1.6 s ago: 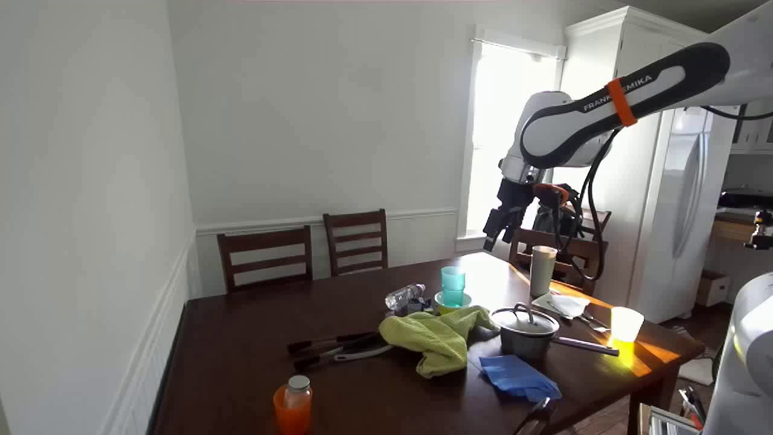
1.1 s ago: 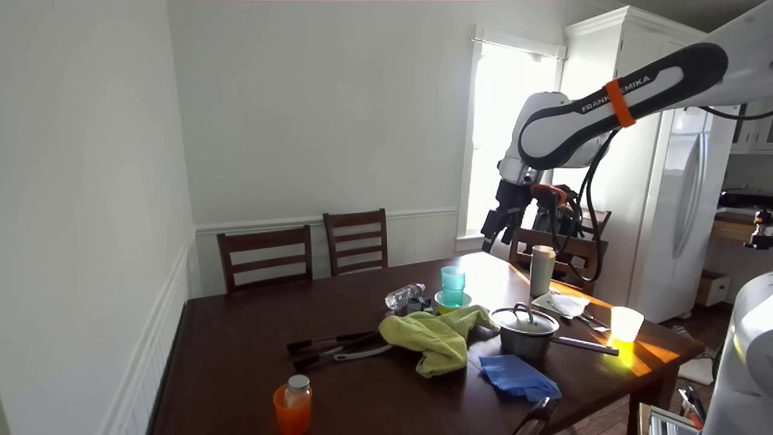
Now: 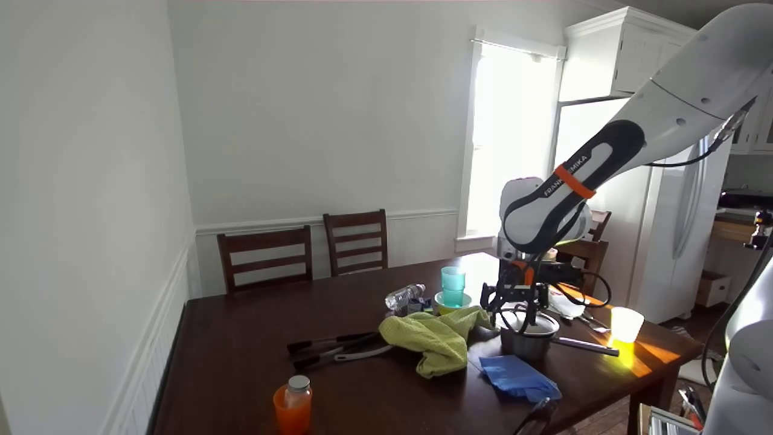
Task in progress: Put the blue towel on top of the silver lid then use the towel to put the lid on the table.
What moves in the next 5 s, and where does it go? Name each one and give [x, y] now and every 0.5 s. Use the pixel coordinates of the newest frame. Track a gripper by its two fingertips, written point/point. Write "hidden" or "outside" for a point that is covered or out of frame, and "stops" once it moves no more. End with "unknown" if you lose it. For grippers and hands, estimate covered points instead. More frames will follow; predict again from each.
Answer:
blue towel: [518, 377] [518, 377] [518, 377] [518, 377] [518, 377] [518, 377] [518, 378] [518, 378] [511, 373] [505, 368] [499, 340]
gripper: [529, 323]/[493, 324] [527, 331]/[491, 330] [534, 349]/[496, 342] [542, 366]/[505, 358] [542, 377]/[505, 368] [535, 377]/[499, 367] [534, 384]/[498, 373] [527, 388]/[502, 380] [511, 388]/[505, 385] [507, 374]/[502, 372] [502, 342]/[497, 341]

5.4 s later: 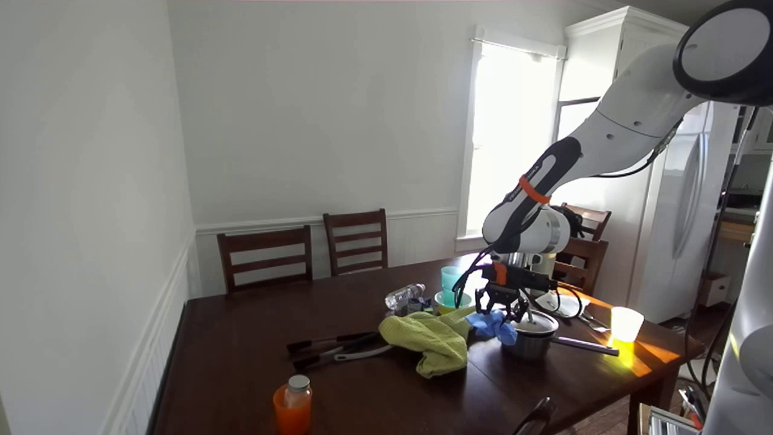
blue towel: [493, 325] [504, 306] [507, 303] [509, 301] [518, 294] [517, 296] [513, 302] [508, 310] stops
gripper: [497, 329]/[492, 328] [509, 310]/[505, 309] [510, 309]/[506, 308] [515, 306]/[511, 306] [527, 299]/[523, 299] [527, 300]/[524, 300] [527, 300]/[521, 301] [531, 298]/[512, 300] [537, 302]/[512, 305] [538, 307]/[516, 310] [533, 314]/[521, 315]

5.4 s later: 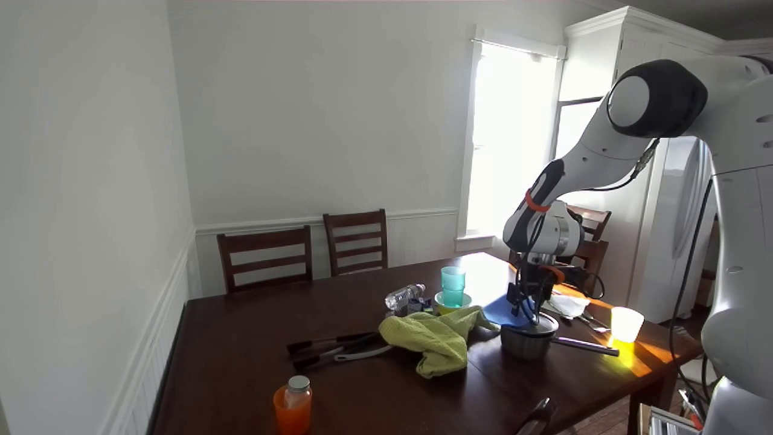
blue towel: [507, 312] [507, 310] [507, 309] [507, 308] [507, 308] [507, 310] [507, 311] [507, 311] [506, 307] [499, 296] [492, 297]
silver pot lid: [524, 320] [524, 320] [524, 320] [524, 320] [524, 320] [524, 320] [524, 320] [524, 320] [522, 318] [515, 307] [508, 309]
gripper: [535, 312]/[516, 315] [533, 311]/[511, 312] [538, 309]/[518, 313] [541, 295]/[523, 300] [533, 286]/[515, 291] [530, 297]/[511, 304] [530, 306]/[512, 314] [524, 312]/[515, 316] [521, 311]/[519, 312] [513, 296]/[511, 297] [504, 296]/[502, 297]

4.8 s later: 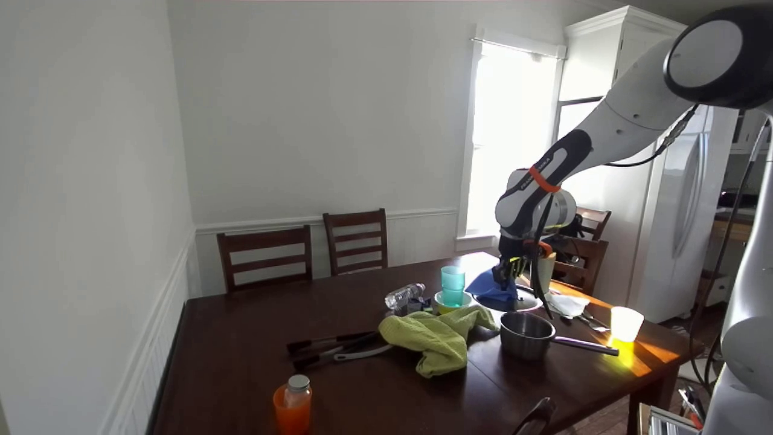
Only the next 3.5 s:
blue towel: [492, 286] [492, 314] [493, 337] [498, 356] [503, 369] stops
silver pot lid: [507, 297] [510, 327] [510, 351] [514, 371] [519, 385] stops
gripper: [507, 290]/[505, 292] [505, 316]/[503, 318] [509, 343]/[506, 344] [514, 364]/[510, 365] [520, 376]/[516, 377] [527, 371]/[508, 375] [533, 354]/[503, 358] [532, 326]/[503, 330]

